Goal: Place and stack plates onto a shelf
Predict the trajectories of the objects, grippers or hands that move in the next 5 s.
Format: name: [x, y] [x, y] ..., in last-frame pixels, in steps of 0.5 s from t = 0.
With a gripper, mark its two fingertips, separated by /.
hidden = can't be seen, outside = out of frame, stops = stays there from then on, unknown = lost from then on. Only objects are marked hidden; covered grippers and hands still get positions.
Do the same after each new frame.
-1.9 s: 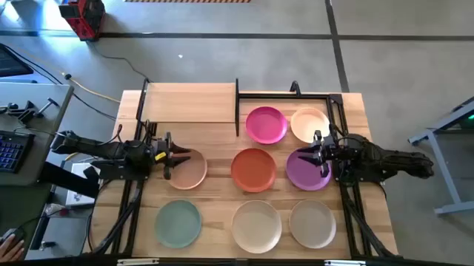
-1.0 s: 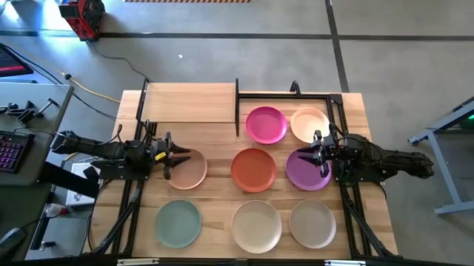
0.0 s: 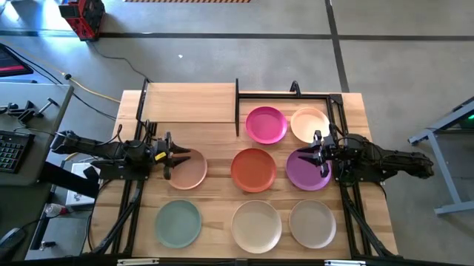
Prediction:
robot's left gripper: [191, 152]/[191, 158] [191, 152]/[191, 158] [191, 152]/[191, 158] [191, 152]/[191, 158] [191, 151]/[191, 156] [189, 146]/[188, 151] [186, 136]/[187, 140] [177, 121]/[177, 124] [154, 98]/[156, 102] [151, 87]/[154, 91] [174, 97]/[178, 102]
robot's right gripper: [298, 156]/[297, 151] [298, 156]/[297, 151] [298, 156]/[297, 151] [298, 156]/[297, 151] [298, 156]/[297, 151] [304, 142]/[302, 139] [317, 122]/[315, 120] [318, 116]/[318, 114] [321, 108]/[321, 105] [298, 101]/[301, 96] [276, 116]/[278, 111]

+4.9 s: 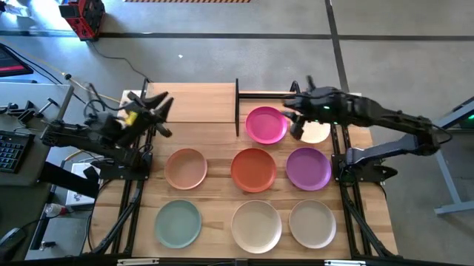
magenta plate: [267, 125] [267, 125] [267, 125] [267, 125] [267, 125] [267, 125] [267, 125] [268, 126] [272, 126] [267, 121] [265, 103]
robot's left gripper: [170, 94]/[175, 99] [175, 98]/[179, 103] [175, 99]/[180, 103] [176, 100]/[180, 104] stops
robot's right gripper: [280, 112]/[282, 107] [269, 127]/[270, 121] [263, 140]/[264, 135] [263, 146]/[264, 141] [264, 148]/[264, 143] [265, 148]/[265, 143] [265, 145]/[265, 145] [266, 144]/[266, 144] [265, 142]/[265, 142] [261, 134]/[261, 134] [266, 124]/[266, 124]

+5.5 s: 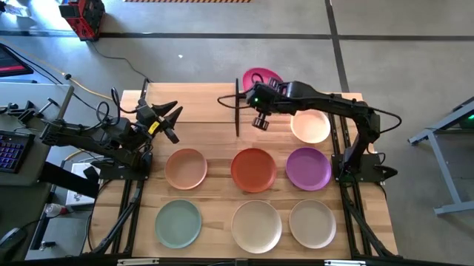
magenta plate: [263, 86] [238, 75] [217, 81] [206, 95] [208, 99] [210, 100] [211, 100] [213, 97] [210, 103] stops
robot's left gripper: [178, 102]/[182, 107] [179, 104]/[183, 108] [183, 108]/[186, 112] [183, 107]/[186, 112] [183, 108]/[186, 112] [183, 108]/[186, 112] [183, 108]/[186, 112] [183, 108]/[186, 112] [183, 108]/[186, 112] [189, 124]/[191, 128] [193, 145]/[196, 150]
robot's right gripper: [259, 103]/[259, 103] [239, 93]/[239, 93] [226, 100]/[226, 100] [218, 113]/[218, 113] [222, 116]/[222, 116] [224, 114]/[224, 114] [226, 116]/[226, 116] [227, 114]/[227, 114] [227, 115]/[226, 113] [228, 114]/[227, 111] [242, 120]/[242, 117]

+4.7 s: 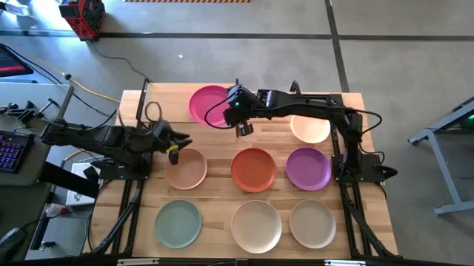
red-orange plate: [253, 170] [253, 170] [253, 170] [253, 170] [253, 170] [253, 172] [252, 174] [251, 176] [245, 169] [237, 160] [233, 154]
robot's left gripper: [190, 138]/[192, 142] [195, 147]/[198, 151] [211, 147]/[214, 150] [225, 155]/[228, 156] [228, 161]/[232, 162] [233, 165]/[236, 166] [234, 166]/[237, 167] [236, 165]/[236, 165] [222, 152]/[222, 152] [213, 142]/[213, 142] [217, 140]/[217, 140]
robot's right gripper: [230, 112]/[229, 109] [249, 135]/[249, 132] [265, 148]/[266, 145] [268, 140]/[269, 137] [267, 140]/[268, 137] [267, 140]/[268, 137] [267, 140]/[268, 137] [266, 140]/[267, 137] [257, 139]/[259, 134] [244, 140]/[246, 133] [244, 139]/[246, 132]

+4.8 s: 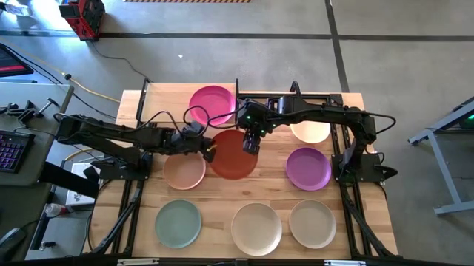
red-orange plate: [233, 154] [233, 154] [234, 154] [234, 154] [233, 155] [228, 148] [226, 140] [217, 110] [216, 67] [222, 49] [219, 65]
robot's left gripper: [216, 140]/[216, 141] [217, 139]/[217, 139] [217, 139]/[217, 139] [219, 141]/[220, 142] [221, 139]/[222, 142] [213, 127]/[215, 131] [210, 118]/[211, 122] [208, 109]/[209, 113] [203, 95]/[206, 99] [199, 91]/[203, 95] [197, 87]/[201, 91]
robot's right gripper: [244, 140]/[246, 133] [244, 137]/[246, 134] [245, 135]/[245, 135] [245, 133]/[245, 133] [246, 133]/[246, 133] [246, 132]/[246, 132] [245, 126]/[245, 126] [237, 96]/[237, 96] [238, 59]/[238, 59] [244, 42]/[244, 42] [243, 47]/[243, 47]

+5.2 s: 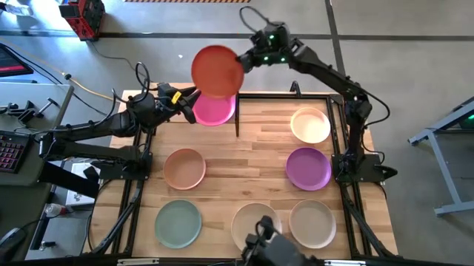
red-orange plate: [218, 72] [213, 93] [212, 99] [213, 100] [213, 102] [213, 102] [213, 102] [213, 102] [213, 103] stops
robot's right gripper: [235, 60]/[235, 60] [227, 79]/[227, 79] [228, 84]/[228, 84] [228, 85]/[228, 85] [227, 85]/[227, 85] [227, 86]/[227, 86] [228, 87]/[228, 87] [229, 86]/[229, 86] [229, 87]/[229, 87] [226, 86]/[228, 83] [224, 108]/[226, 106]

